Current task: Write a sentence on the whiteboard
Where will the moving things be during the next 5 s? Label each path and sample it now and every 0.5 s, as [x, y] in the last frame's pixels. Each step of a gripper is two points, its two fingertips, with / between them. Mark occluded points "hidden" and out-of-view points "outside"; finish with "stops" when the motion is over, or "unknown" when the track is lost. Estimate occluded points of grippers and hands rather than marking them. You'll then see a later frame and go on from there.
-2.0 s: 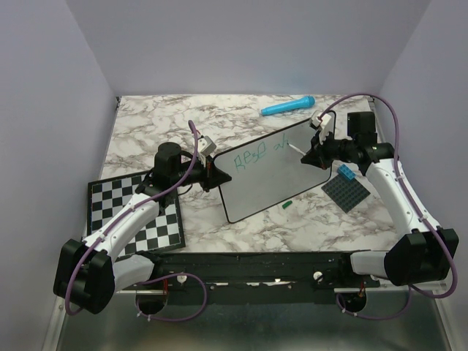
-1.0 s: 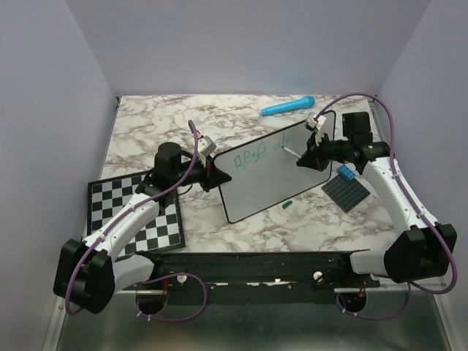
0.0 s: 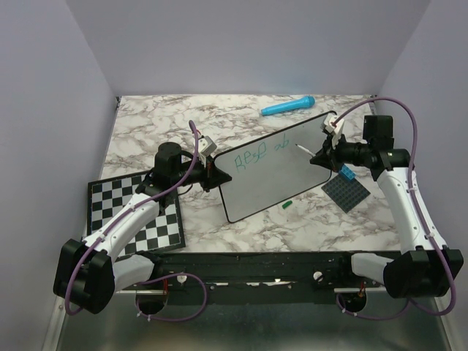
white marker pen: [307, 151] [306, 153] [305, 154] [304, 151] [303, 148] [303, 146] [305, 147] [301, 151] [303, 145] [308, 141] [307, 144]
robot's right gripper: [312, 159]/[312, 158] [311, 159]/[311, 159] [309, 161]/[309, 160] [308, 158]/[308, 157] [307, 156]/[308, 155] [307, 154]/[308, 153] [309, 155]/[309, 155] [305, 159]/[305, 158] [306, 154]/[306, 154] [311, 149]/[312, 149] [311, 152]/[311, 151]

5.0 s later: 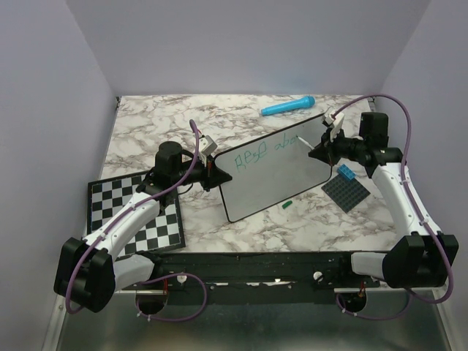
white marker pen: [307, 144] [306, 148] [311, 142] [311, 146] [310, 147] [313, 145] [313, 140] [312, 145] [315, 146] [317, 145] [320, 144]
robot's right gripper: [311, 152]/[311, 151] [310, 157]/[311, 156] [315, 148]/[316, 148] [314, 155]/[314, 154] [313, 156]/[314, 156] [317, 154]/[317, 154] [316, 148]/[317, 148] [315, 154]/[315, 154] [319, 155]/[319, 155] [321, 152]/[321, 152] [324, 153]/[324, 152]

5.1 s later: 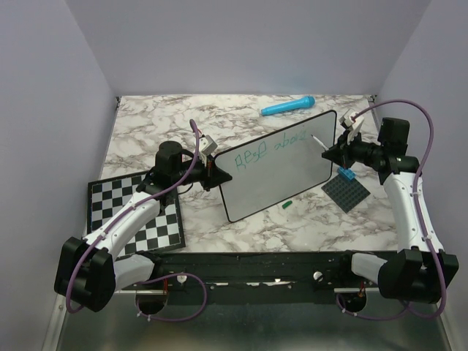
white marker pen: [321, 144] [321, 147] [322, 148] [324, 148] [325, 148] [327, 144] [329, 140] [327, 138] [325, 135] [322, 140] [324, 140]
robot's right gripper: [324, 153]/[325, 152] [324, 156]/[325, 155] [322, 158]/[323, 157] [323, 158]/[324, 158] [328, 156]/[328, 156] [331, 152]/[332, 152] [331, 148]/[332, 148] [327, 143]/[327, 143] [327, 144]/[327, 144] [324, 149]/[325, 149] [326, 148]/[327, 148]

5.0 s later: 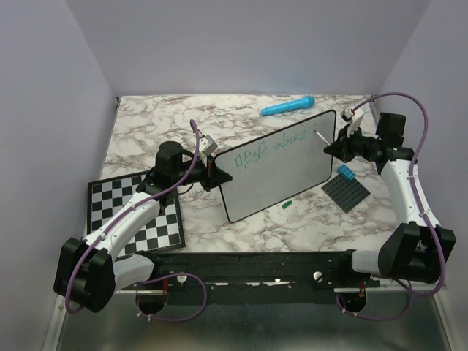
white marker pen: [324, 140] [325, 138] [325, 141] [328, 137] [329, 134] [331, 132] [331, 127] [328, 136] [331, 138] [314, 154] [277, 187]
robot's right gripper: [326, 148]/[327, 148] [327, 147]/[328, 147] [327, 152]/[328, 152] [331, 145]/[331, 145] [331, 143]/[331, 143] [333, 141]/[334, 141] [333, 137]/[334, 136] [331, 145]/[331, 145] [332, 151]/[333, 151] [327, 149]/[327, 149] [282, 193]/[282, 192]

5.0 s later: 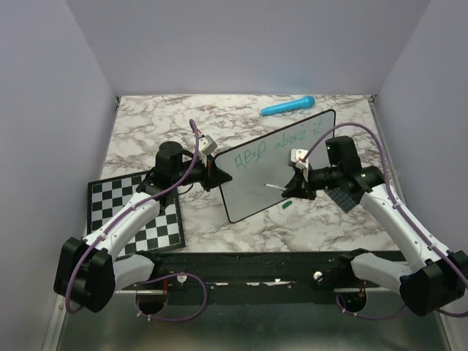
white marker pen: [277, 187] [271, 197] [270, 195] [265, 192] [259, 189] [255, 187] [253, 190] [254, 190] [254, 188] [254, 185] [258, 186]
robot's right gripper: [283, 192]/[283, 191] [277, 201]/[277, 201] [276, 200]/[276, 199] [265, 201]/[265, 201] [262, 193]/[262, 192] [261, 191]/[261, 190] [257, 193]/[258, 192] [261, 196]/[261, 195] [263, 190]/[263, 190] stops

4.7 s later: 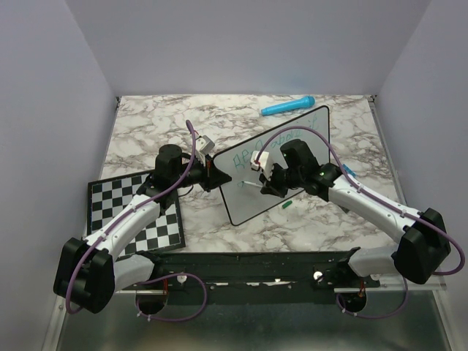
white marker pen: [254, 184] [260, 187] [260, 179] [262, 185] [264, 178] [265, 174] [270, 184] [272, 176] [272, 176] [287, 168] [302, 161]
robot's right gripper: [263, 188]/[263, 188] [267, 193]/[267, 192] [267, 181]/[267, 180] [268, 188]/[268, 187] [274, 186]/[274, 185] [272, 176]/[272, 175] [277, 192]/[277, 192] [280, 179]/[280, 178] [278, 182]/[279, 181] [288, 176]/[288, 176] [313, 166]/[313, 165]

